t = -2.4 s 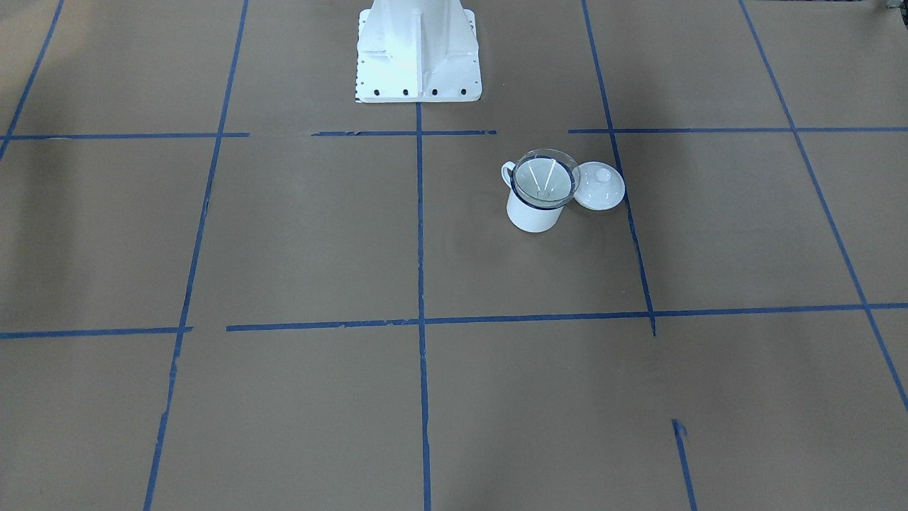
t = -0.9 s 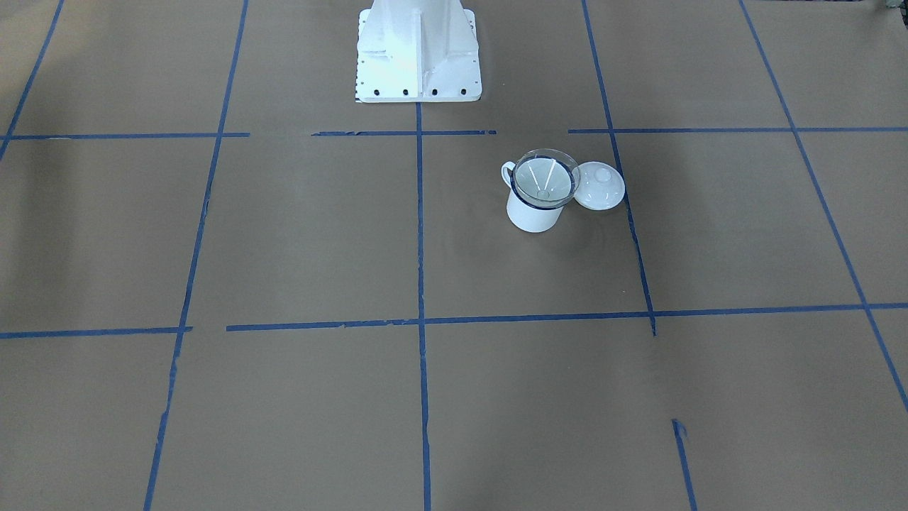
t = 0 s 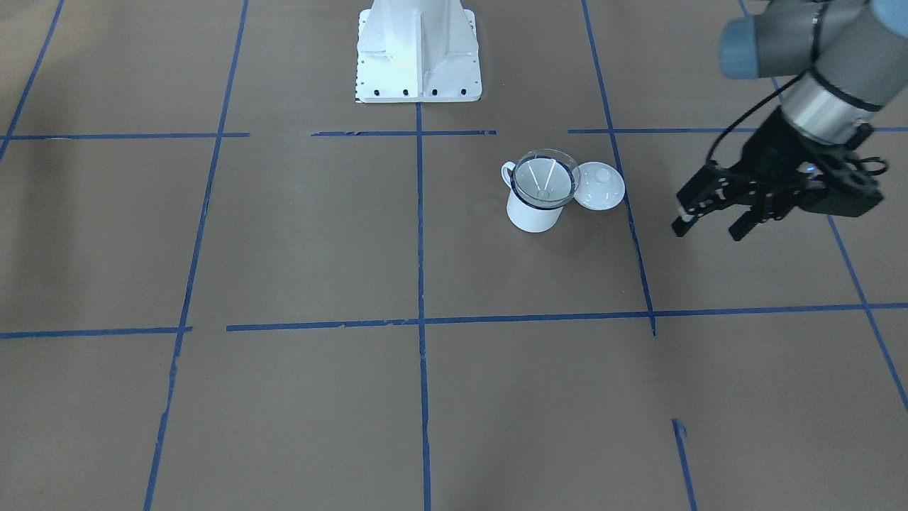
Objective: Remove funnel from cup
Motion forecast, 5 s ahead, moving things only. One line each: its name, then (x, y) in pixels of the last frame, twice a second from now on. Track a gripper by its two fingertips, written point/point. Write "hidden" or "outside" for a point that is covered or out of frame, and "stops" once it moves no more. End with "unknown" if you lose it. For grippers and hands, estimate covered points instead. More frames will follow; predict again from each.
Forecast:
clear plastic funnel: (545, 185) (545, 185) (545, 184) (545, 181) (545, 178) (555, 189) (577, 218) (592, 266) (595, 340) (597, 403) (592, 403)
robot's left gripper: (732, 238)/(679, 233) (611, 211)/(557, 222) (550, 179)/(502, 194) (535, 179)/(501, 189) (518, 184)/(515, 185) (522, 171)/(520, 171) (549, 188)/(547, 189) (570, 299)/(568, 301) (592, 404)/(592, 405) stops

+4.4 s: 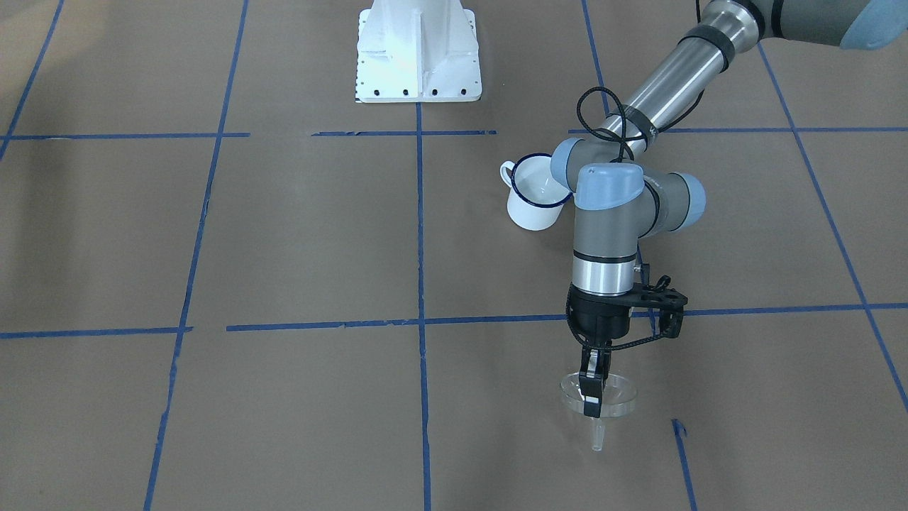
white round lid: hidden hidden hidden (599, 186) (599, 186) (599, 186) (599, 186) (599, 186) (599, 186) (598, 186) (619, 168)
robot's left gripper: (593, 415)/(593, 416) (593, 409)/(591, 413) (598, 384)/(585, 402) (619, 282)/(580, 301) (681, 172)/(627, 178) (660, 145)/(609, 147) (635, 172)/(589, 173) (628, 176)/(585, 177) (624, 177)/(585, 177) (610, 179)/(594, 179) (617, 169)/(600, 168)

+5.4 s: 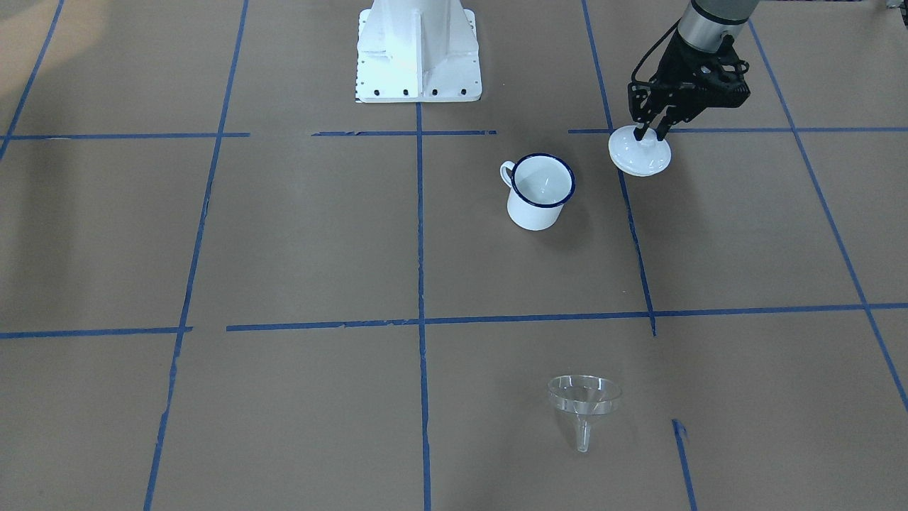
white round lid: (640, 150) (603, 160) (567, 170) (546, 176) stops
robot's left gripper: (655, 141)/(637, 141) (600, 149)/(581, 150) (566, 164)/(546, 165) (561, 166)/(542, 167) (558, 164)/(539, 165) (557, 163)/(538, 164) (558, 165)/(540, 166) (559, 166)/(540, 167) (559, 166)/(541, 167) (573, 162)/(530, 165) (622, 169)/(568, 166)

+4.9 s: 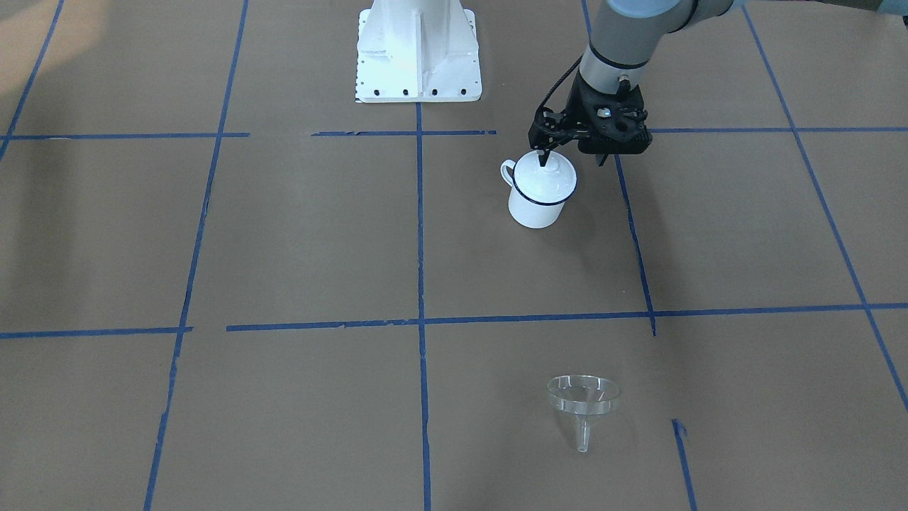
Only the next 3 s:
robot's left gripper: (596, 165)/(544, 164) (746, 186)/(688, 176) outside/(868, 169) outside outside stops

